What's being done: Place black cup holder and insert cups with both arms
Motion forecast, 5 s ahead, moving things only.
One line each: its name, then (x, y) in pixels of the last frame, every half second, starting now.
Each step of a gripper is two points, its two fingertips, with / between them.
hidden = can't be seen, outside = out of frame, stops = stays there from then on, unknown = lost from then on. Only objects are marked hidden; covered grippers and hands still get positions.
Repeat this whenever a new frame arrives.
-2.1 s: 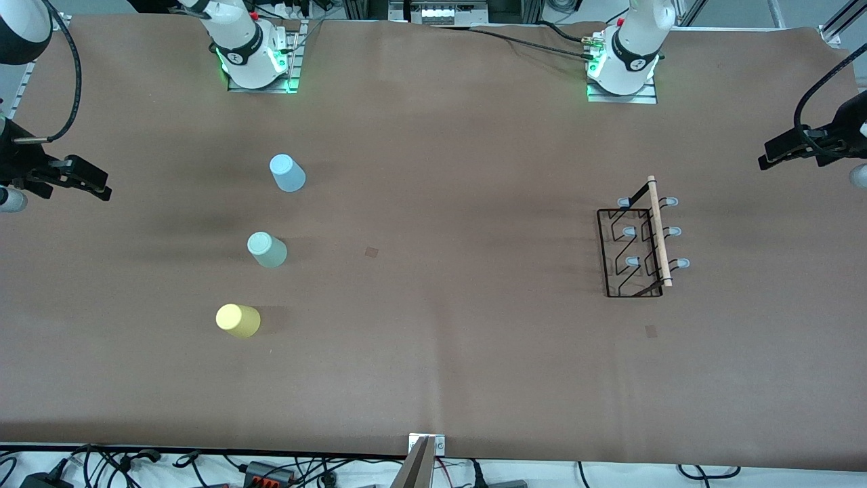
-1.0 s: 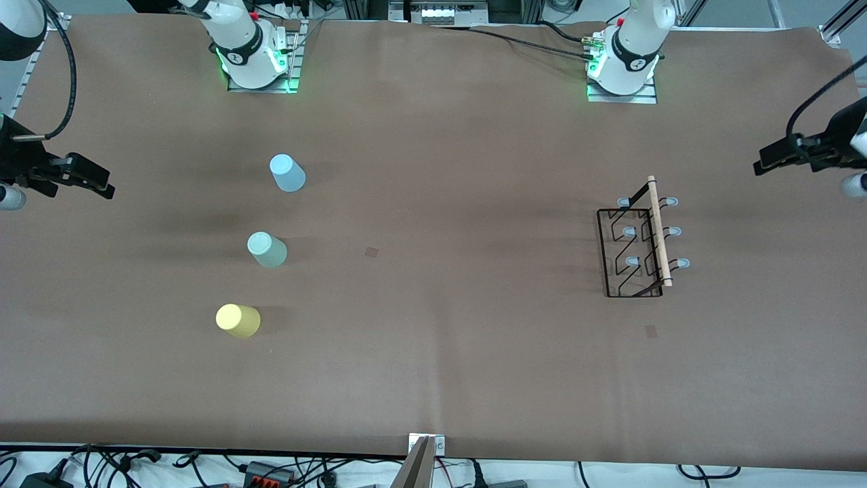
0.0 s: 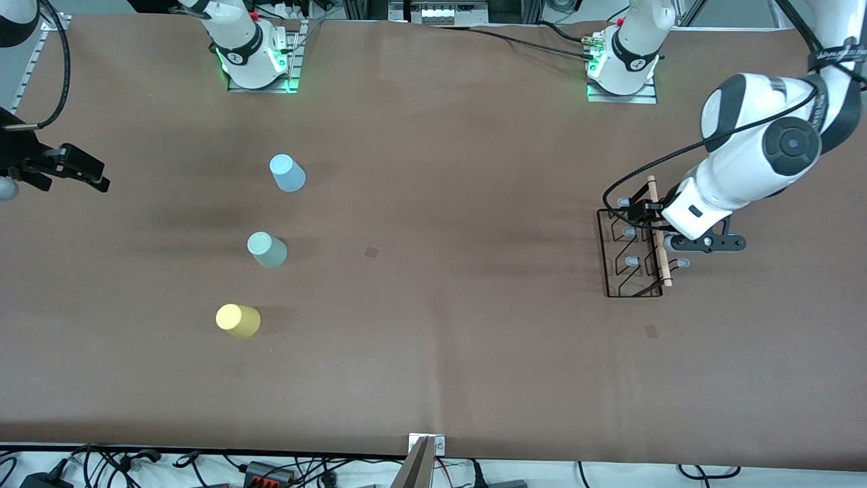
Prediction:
black wire cup holder with wooden handle: (639, 243) (639, 243) (639, 243) (628, 243) (610, 244) (592, 245) (506, 245) (435, 245) (424, 244) (413, 243) (408, 243)
robot's left gripper: (633, 222)/(675, 222) (624, 224)/(664, 224) (634, 224)/(662, 224) (645, 224)/(656, 224) (648, 225)/(655, 225) (614, 223)/(621, 223) (486, 212)/(494, 213) (417, 213)/(424, 213) (398, 216)/(405, 216) (403, 227)/(420, 228) (522, 257)/(547, 256)
robot's right gripper: (51, 186)/(105, 188) (60, 190)/(112, 191) (60, 180)/(112, 181) (60, 179)/(112, 180) (60, 179)/(112, 180) (60, 179)/(113, 180) (108, 200)/(154, 200) (181, 233)/(222, 229) (242, 249)/(279, 250) (228, 244)/(265, 249) (240, 240)/(275, 245)

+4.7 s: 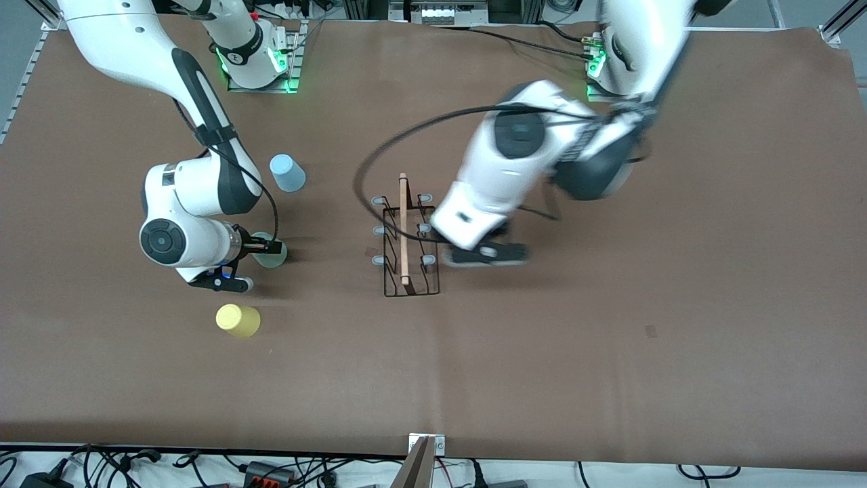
mint green cup: (267, 249) (285, 244) (303, 239) (336, 225) (379, 204) stops
robot's left gripper: (445, 242)/(466, 241) (569, 258)/(595, 257) (654, 225)/(706, 224) (741, 191)/(798, 190) (731, 189)/(786, 190) (724, 185)/(779, 187) (738, 187)/(790, 185) stops
robot's right gripper: (236, 241)/(272, 246) (242, 240)/(277, 245) (246, 249)/(272, 251) (325, 209)/(353, 209) (357, 189)/(385, 189) (362, 185)/(392, 186) (335, 200)/(375, 209) (232, 283)/(268, 299) (204, 302)/(243, 306) (205, 314)/(244, 316) (214, 319)/(243, 320)

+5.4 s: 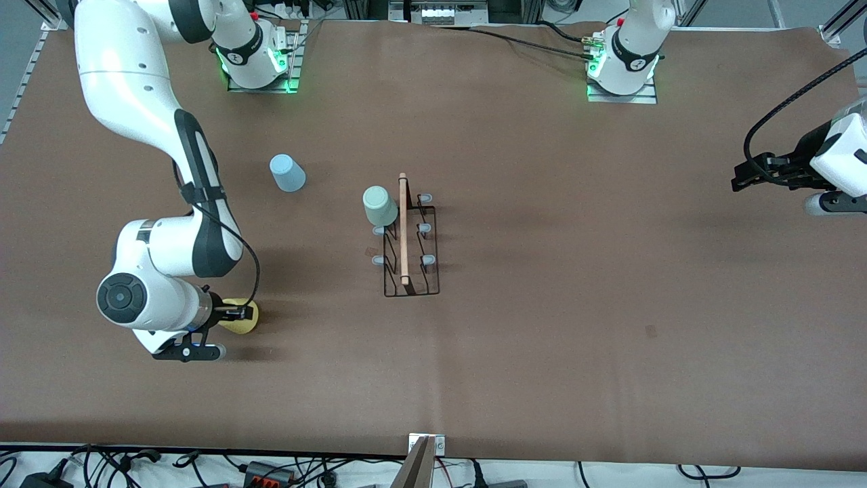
yellow cup: (237, 316) (295, 282) (358, 259) (376, 265) stops
robot's right gripper: (217, 314)/(245, 315) (273, 279)/(304, 276) (336, 255)/(366, 255) (359, 262)/(388, 263) (358, 262)/(386, 263) (344, 259)/(385, 262) (236, 264)/(281, 273) (118, 262)/(167, 270) (35, 234)/(86, 239) (52, 204)/(104, 209) (67, 183)/(116, 187)

